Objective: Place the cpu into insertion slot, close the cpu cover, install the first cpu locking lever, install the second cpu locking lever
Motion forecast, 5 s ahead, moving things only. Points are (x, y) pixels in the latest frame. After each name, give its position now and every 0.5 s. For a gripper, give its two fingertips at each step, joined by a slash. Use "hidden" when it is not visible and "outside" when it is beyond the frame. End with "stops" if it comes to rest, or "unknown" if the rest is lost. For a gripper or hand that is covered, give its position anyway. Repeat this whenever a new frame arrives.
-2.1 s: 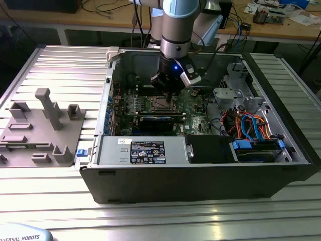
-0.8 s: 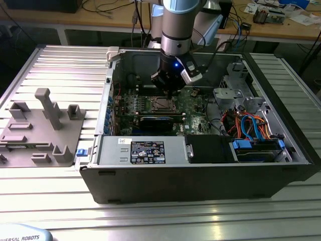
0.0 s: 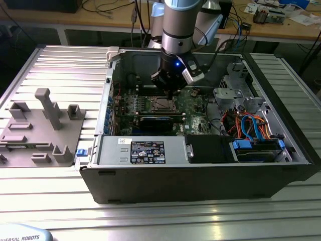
gripper: (170, 97)/(170, 97) (170, 97)/(170, 97) (170, 97)/(170, 97) (170, 97)/(170, 97) (170, 98)/(170, 98) (171, 98)/(170, 98) (171, 99)/(171, 99) (171, 100)/(171, 100) (171, 102)/(171, 102) stops

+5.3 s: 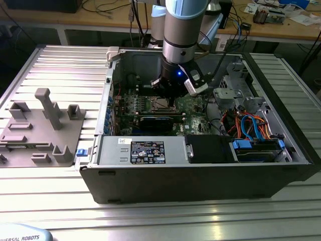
gripper: (171, 104)/(171, 104) (170, 103)/(170, 103) (169, 104)/(169, 104) (168, 104)/(168, 104) (168, 105)/(168, 105) (167, 105)/(167, 105) (166, 106)/(166, 106) (165, 106)/(165, 106) (164, 107)/(164, 107) (158, 108)/(158, 108) (154, 109)/(154, 109)

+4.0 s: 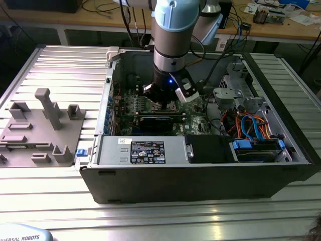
gripper: (164, 107)/(164, 107) (158, 108)/(158, 108) (154, 109)/(154, 109) (151, 109)/(151, 110) (151, 110)/(150, 110) (150, 109)/(150, 109) (150, 109)/(150, 109) (150, 109)/(150, 109) (151, 109)/(150, 109) (153, 109)/(153, 109) (157, 107)/(157, 107)

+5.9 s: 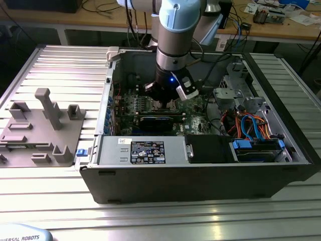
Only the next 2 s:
gripper: (165, 105)/(164, 105) (166, 103)/(166, 103) (166, 101)/(166, 101) stops

